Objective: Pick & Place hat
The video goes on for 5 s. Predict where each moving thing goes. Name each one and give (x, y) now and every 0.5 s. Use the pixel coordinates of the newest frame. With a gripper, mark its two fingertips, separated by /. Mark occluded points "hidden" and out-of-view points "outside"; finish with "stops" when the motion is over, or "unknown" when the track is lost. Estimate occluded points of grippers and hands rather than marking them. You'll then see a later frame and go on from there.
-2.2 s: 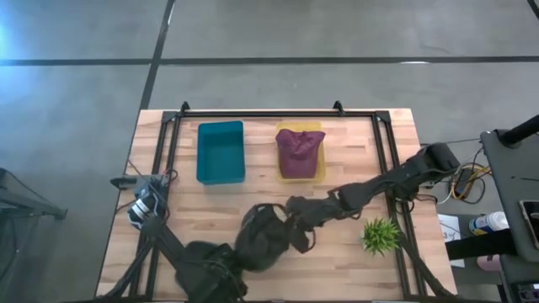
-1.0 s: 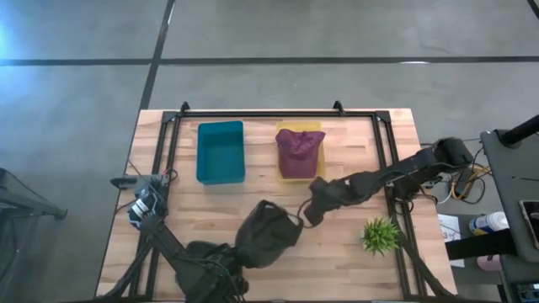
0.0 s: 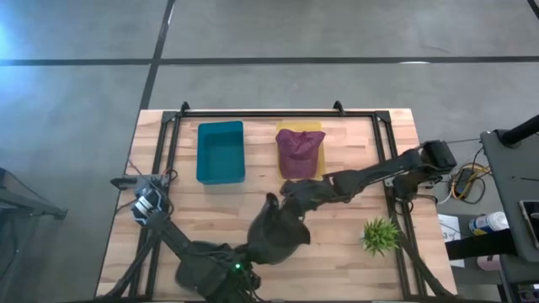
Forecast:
dark baseball cap: (272, 232) (271, 230) (268, 230) (264, 233) (265, 234) (267, 233) (269, 233) (274, 231) (277, 229) (279, 223) (281, 218)
robot's left gripper: (261, 241)/(261, 241) (261, 236)/(261, 236) (260, 237)/(260, 237) (257, 242)/(257, 242) (258, 244)/(258, 244) (260, 245)/(259, 245) (260, 243)/(259, 243) (266, 239)/(265, 239) (269, 237)/(268, 237) (271, 232)/(271, 232) (273, 226)/(273, 226)
robot's right gripper: (274, 218)/(275, 216) (267, 235)/(269, 233) (267, 237)/(268, 234) (274, 244)/(273, 241) (277, 244)/(272, 236) (284, 236)/(277, 226) (302, 217)/(298, 208) (293, 241)/(290, 235) (292, 248)/(288, 241) (300, 238)/(293, 228) (306, 234)/(297, 219)

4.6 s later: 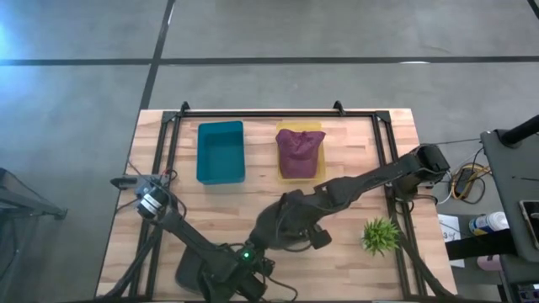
dark baseball cap: (280, 222) (281, 217) (281, 213) (282, 211) (282, 208) (282, 208) (283, 208) (284, 207) (280, 210) (280, 207) (273, 195)
robot's left gripper: (272, 230)/(272, 231) (273, 224)/(273, 224) (274, 221)/(274, 222) (273, 218)/(273, 218) (273, 215)/(273, 215) (273, 215)/(273, 215) (274, 214)/(274, 214) (276, 213)/(276, 213) (279, 218)/(279, 220) (262, 219)/(262, 224) (227, 204)/(232, 210)
robot's right gripper: (300, 237)/(293, 225) (306, 232)/(297, 217) (297, 209)/(293, 194) (311, 212)/(308, 196) (310, 231)/(306, 214) (306, 226)/(304, 209) (307, 224)/(305, 207) (302, 225)/(300, 215) (301, 221)/(300, 219) (303, 217)/(303, 215) (281, 203)/(281, 202)

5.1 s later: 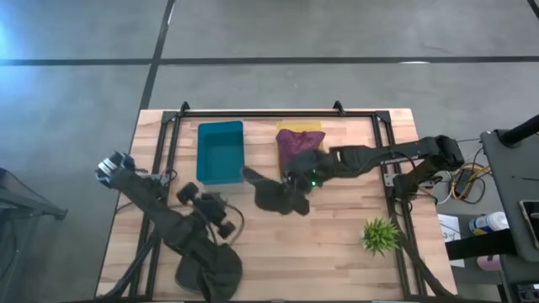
dark baseball cap: (271, 193) (243, 157) (227, 145) (218, 141) (231, 144) (224, 155) (224, 152) (222, 154) (225, 153) (228, 154) (230, 168)
teal plastic bin: (221, 152) (221, 152) (221, 152) (221, 152) (221, 152) (221, 152) (221, 152) (221, 152) (224, 151) (228, 153) (229, 165)
robot's left gripper: (221, 195)/(226, 201) (190, 154)/(197, 158) (182, 146)/(188, 149) (183, 147)/(189, 151) (192, 153)/(197, 156) (194, 155)/(200, 158) (194, 153)/(200, 156) (193, 152)/(199, 155) stops
robot's right gripper: (277, 195)/(277, 194) (246, 147)/(247, 147) (218, 137)/(218, 137) (225, 137)/(225, 137) (234, 139)/(234, 139) (224, 151)/(224, 151) (228, 144)/(229, 144) (226, 149)/(229, 148) (227, 152)/(233, 149) (229, 148)/(236, 144) (236, 163)/(242, 156)

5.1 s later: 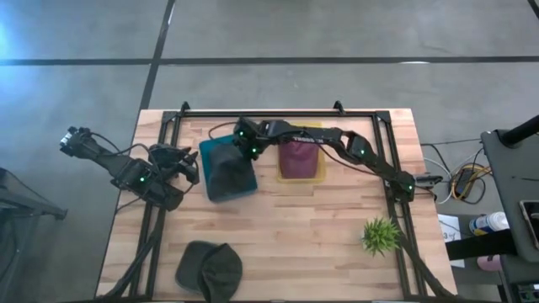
dark baseball cap: (230, 172) (247, 192) (257, 199) (259, 201) (259, 201) (259, 201) (259, 201) (259, 201) (259, 201) (261, 202) (264, 205)
teal plastic bin: (229, 167) (244, 186) (253, 195) (255, 196) (255, 196) (255, 196) (255, 196) (255, 196) (255, 196) (257, 197) (261, 199)
robot's left gripper: (192, 149)/(197, 152) (192, 149)/(198, 152) (193, 150)/(199, 153) (194, 150)/(200, 153) (195, 151)/(201, 154) (208, 167)/(213, 173) (207, 157)/(212, 163) (219, 155)/(222, 161) (221, 160)/(223, 166) (222, 181)/(224, 185) (223, 195)/(225, 200)
robot's right gripper: (236, 167)/(241, 160) (254, 190)/(257, 179) (271, 196)/(268, 183) (273, 198)/(269, 184) (273, 196)/(269, 181) (277, 199)/(272, 182) (298, 203)/(301, 186) (294, 217)/(304, 208) (290, 222)/(299, 214) (286, 209)/(296, 203) (285, 202)/(296, 196)

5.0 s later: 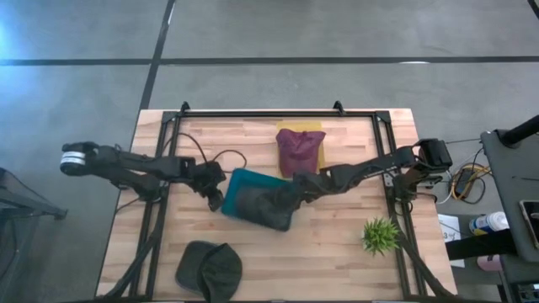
dark baseball cap: (264, 205) (264, 210) (264, 211) (264, 211) (264, 211) (256, 210) (249, 198) (250, 194) (253, 198) stops
teal plastic bin: (261, 199) (260, 206) (260, 209) (260, 209) (260, 209) (252, 209) (246, 199) stops
robot's left gripper: (223, 195)/(225, 200) (222, 211)/(225, 215) (223, 192)/(225, 198) (224, 176)/(227, 181) (235, 168)/(237, 173) (230, 184)/(231, 189) (218, 193)/(220, 198) (219, 185)/(221, 190) (217, 193)/(220, 198) (212, 232)/(213, 239) (203, 228)/(202, 235)
robot's right gripper: (285, 202)/(296, 196) (283, 199)/(293, 193) (283, 199)/(292, 191) (291, 204)/(300, 195) (303, 229)/(311, 219) (290, 231)/(299, 223) (271, 194)/(280, 189) (273, 191)/(282, 184) (276, 194)/(285, 185) (278, 217)/(283, 204) (281, 249)/(286, 235)

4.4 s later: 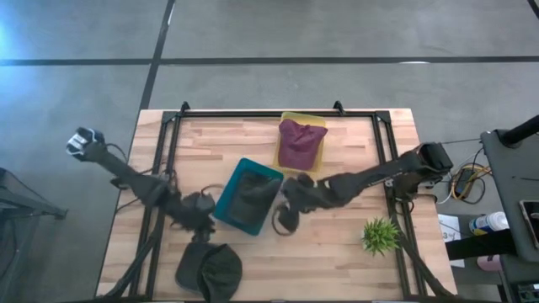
dark baseball cap: (253, 198) (253, 198) (253, 198) (253, 198) (253, 198) (256, 198) (266, 200) (272, 201) stops
charcoal baseball cap: (210, 271) (210, 271) (210, 272) (213, 262) (227, 216) (240, 188) (257, 178) (267, 178) (271, 173) (273, 162) (273, 160)
teal plastic bin: (248, 197) (248, 197) (248, 197) (248, 197) (248, 197) (250, 197) (261, 199) (268, 200) stops
robot's left gripper: (214, 224)/(216, 230) (203, 229)/(202, 236) (200, 239)/(197, 247) (198, 252)/(197, 255) (202, 236)/(202, 236) (214, 191)/(214, 191) (237, 189)/(237, 189) (241, 185)/(241, 185) (248, 171)/(248, 171) (248, 165)/(248, 165) (249, 164)/(249, 164)
robot's right gripper: (276, 207)/(283, 195) (279, 245)/(284, 231) (280, 256)/(286, 243) (273, 264)/(279, 250) (282, 252)/(289, 239) (285, 238)/(294, 227) (291, 240)/(298, 227) (287, 226)/(294, 215) (288, 189)/(296, 184) (294, 168)/(303, 169) (310, 149)/(318, 154)

